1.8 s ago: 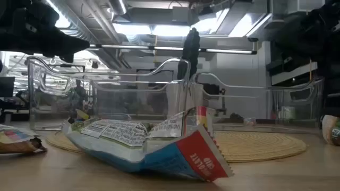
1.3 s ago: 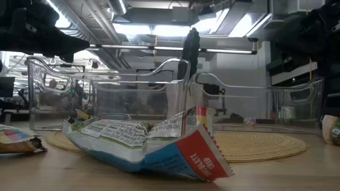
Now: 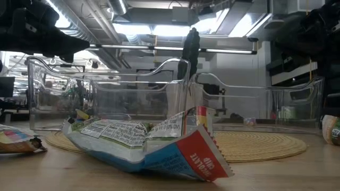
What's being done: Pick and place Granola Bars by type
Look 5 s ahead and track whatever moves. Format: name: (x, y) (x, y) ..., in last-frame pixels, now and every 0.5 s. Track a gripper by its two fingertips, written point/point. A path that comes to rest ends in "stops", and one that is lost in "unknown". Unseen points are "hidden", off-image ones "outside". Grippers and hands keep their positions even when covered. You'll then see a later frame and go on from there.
robot's right gripper: (273, 44)/(271, 46) (273, 44)/(271, 46) (273, 44)/(271, 46) (273, 44)/(271, 46) (272, 42)/(271, 44) (270, 42)/(269, 44) (268, 11)/(267, 13) (261, 3)/(261, 5) (246, 24)/(248, 26) (238, 64)/(246, 67) (240, 99)/(249, 101)

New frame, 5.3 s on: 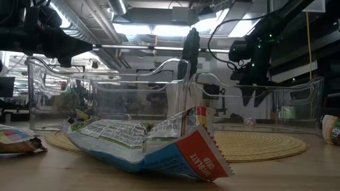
blue and red granola bar: (250, 121) (250, 121) (249, 121) (249, 120) (252, 95) (256, 65) (258, 30) hidden hidden (249, 22) (260, 59)
robot's right gripper: (242, 106)/(252, 107) (239, 114)/(253, 116) (237, 122)/(251, 124) (242, 123)/(246, 123) (240, 105)/(242, 105) (244, 67)/(246, 68) (243, 37)/(243, 39) outside outside (227, 25)/(226, 27) (236, 69)/(235, 70)

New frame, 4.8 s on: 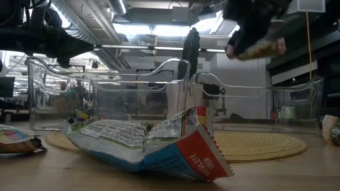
blue and red granola bar: (257, 50) (265, 72) (267, 95) (271, 110) (267, 115) (263, 121) stops
robot's left gripper: (93, 48)/(93, 48) (93, 48)/(93, 48) (93, 48)/(93, 48) (94, 49)/(94, 49) (94, 49)/(94, 49) (94, 47)/(94, 47) (94, 18)/(94, 18) (103, 8)/(103, 8) (110, 39)/(110, 39) (111, 72)/(112, 71) (107, 94)/(112, 92)
robot's right gripper: (232, 57)/(231, 58) (240, 80)/(239, 81) (241, 97)/(240, 98) (246, 110)/(246, 110) (242, 107)/(241, 108) (217, 77)/(216, 78) (209, 46)/(210, 47) (206, 29)/(207, 31) (206, 26)/(207, 28) (205, 22)/(206, 24) (205, 22)/(206, 24)

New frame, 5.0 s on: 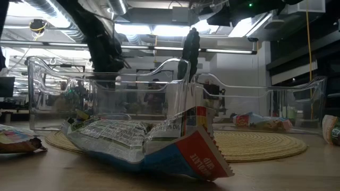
blue and white granola bar: hidden hidden hidden hidden (110, 94) (119, 52) (127, 10) hidden hidden hidden hidden
robot's left gripper: (107, 94)/(112, 92) (103, 106)/(110, 105) (100, 115)/(107, 115) (101, 117)/(104, 117) (111, 88)/(111, 88) (117, 59)/(118, 59) (138, 5)/(138, 5) outside outside outside outside
robot's right gripper: (205, 22)/(206, 24) (205, 22)/(206, 24) (205, 22)/(206, 24) (205, 22)/(206, 24) (206, 25)/(207, 27) (207, 31)/(209, 33) (208, 24)/(208, 27) (201, 4)/(201, 9) outside outside outside

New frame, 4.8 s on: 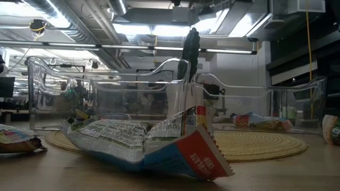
blue and white granola bar: hidden hidden hidden hidden hidden (238, 23) (244, 63) (246, 80) (245, 114) (245, 122) (245, 122)
robot's left gripper: outside outside outside outside outside outside outside outside outside (124, 29)/(125, 28) (101, 66)/(101, 64)
robot's right gripper: outside outside outside outside outside (237, 25)/(237, 27) (262, 87)/(261, 88) (257, 91)/(255, 92) (257, 83)/(254, 88) (246, 59)/(247, 61) (239, 52)/(240, 53)

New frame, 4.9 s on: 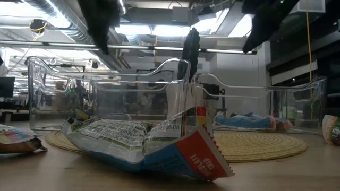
dark-wrapped granola bar: (90, 119) (90, 119) (90, 119) (90, 119) (90, 119) (90, 119) (89, 106) (99, 27) hidden hidden hidden
robot's left gripper: (107, 56)/(107, 54) (92, 93)/(91, 92) (98, 101)/(96, 100) (92, 110)/(91, 110) (95, 113)/(94, 114) (95, 120)/(95, 121) (92, 111)/(93, 111) (122, 23)/(122, 23) outside outside outside
robot's right gripper: (241, 52)/(241, 53) (236, 53)/(238, 54) (236, 53)/(238, 54) (235, 53)/(237, 54) (232, 50)/(234, 51) (232, 50)/(234, 51) (232, 50)/(234, 51) (229, 47)/(231, 49) (220, 38)/(223, 40) stops

